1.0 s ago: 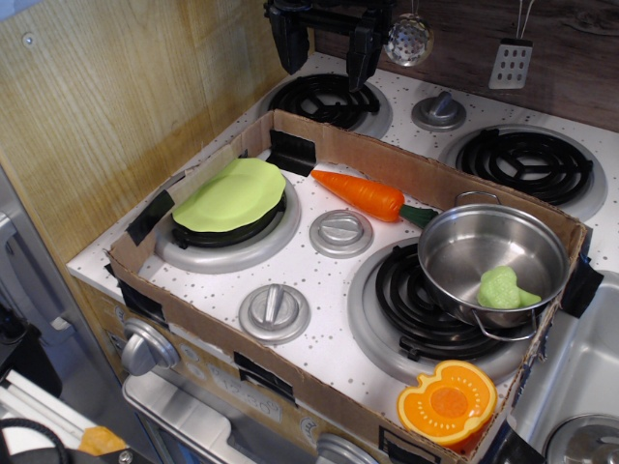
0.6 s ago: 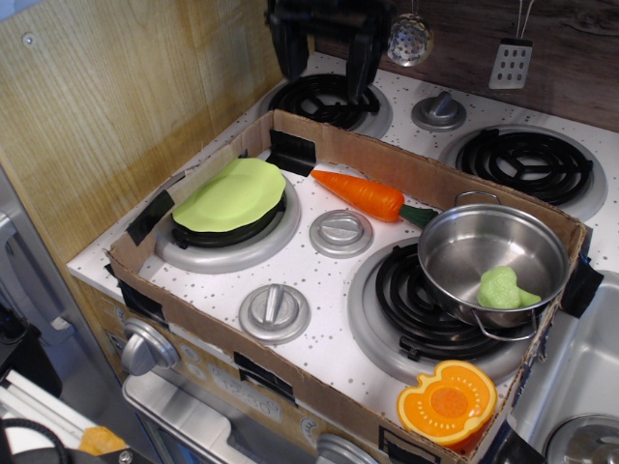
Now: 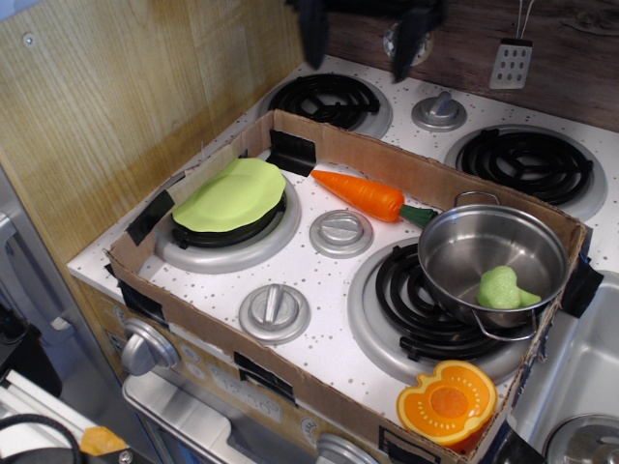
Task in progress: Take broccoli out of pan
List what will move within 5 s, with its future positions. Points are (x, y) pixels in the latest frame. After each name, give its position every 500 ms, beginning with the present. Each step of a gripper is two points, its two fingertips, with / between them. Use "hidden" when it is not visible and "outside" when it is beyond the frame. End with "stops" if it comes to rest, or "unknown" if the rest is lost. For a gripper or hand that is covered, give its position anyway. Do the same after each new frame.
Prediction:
green toy broccoli: (505, 291) (505, 291) (505, 291) (498, 292) (498, 292) (504, 293) (511, 294) (516, 289) (513, 255) (420, 188) (358, 195)
black robot gripper: (314, 68)/(399, 80) (383, 165)/(474, 162) (401, 233)/(484, 222) (431, 274)/(512, 261) (455, 289)/(535, 274) (471, 300)/(548, 286) (480, 310)/(546, 297) (486, 310)/(542, 298) (480, 276)/(538, 264) (386, 207)/(446, 194) (326, 212)/(384, 201)

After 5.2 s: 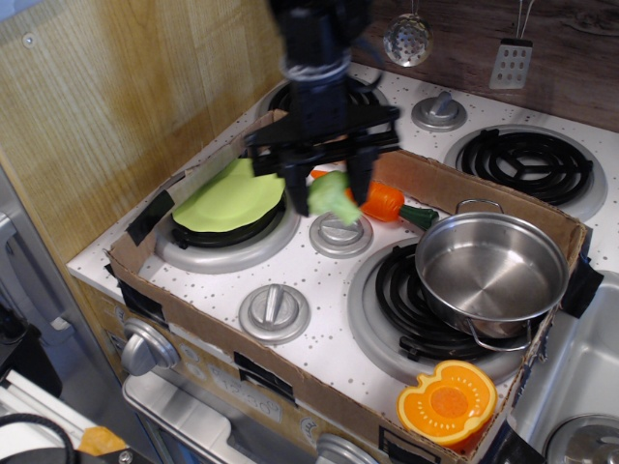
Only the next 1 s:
green toy broccoli: (333, 197) (308, 245) (310, 268)
black robot gripper: (302, 215)/(359, 204) (280, 261)/(339, 247) (287, 266)/(357, 253)

